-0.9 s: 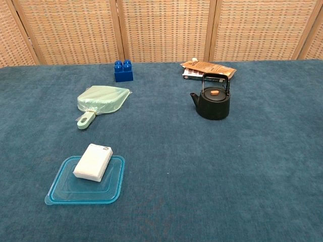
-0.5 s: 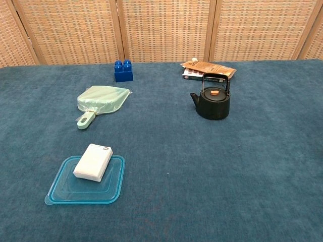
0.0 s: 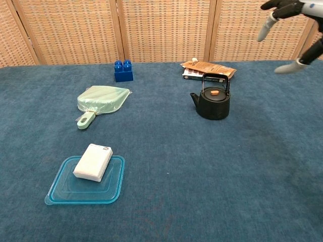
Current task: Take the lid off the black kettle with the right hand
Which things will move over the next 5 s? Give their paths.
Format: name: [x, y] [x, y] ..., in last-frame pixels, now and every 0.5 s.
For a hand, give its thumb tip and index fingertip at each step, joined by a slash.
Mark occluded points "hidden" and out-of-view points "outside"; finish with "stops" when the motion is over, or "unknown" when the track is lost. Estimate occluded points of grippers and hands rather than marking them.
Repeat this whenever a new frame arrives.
black kettle lid with orange knob: [215, 94] [215, 94] [215, 94] [215, 94] [215, 94] [215, 94] [216, 94] [217, 93] [219, 85] [245, 96] [257, 122]
right robot hand: [276, 71]/[259, 40] [217, 76]/[211, 62] [206, 87]/[203, 79] [208, 91]/[205, 85] [213, 93]/[210, 88] [214, 94]/[211, 90] [215, 94]/[212, 91] [216, 91]/[214, 89] [220, 82]/[217, 79] [246, 95]/[242, 90] [262, 119]/[255, 106]

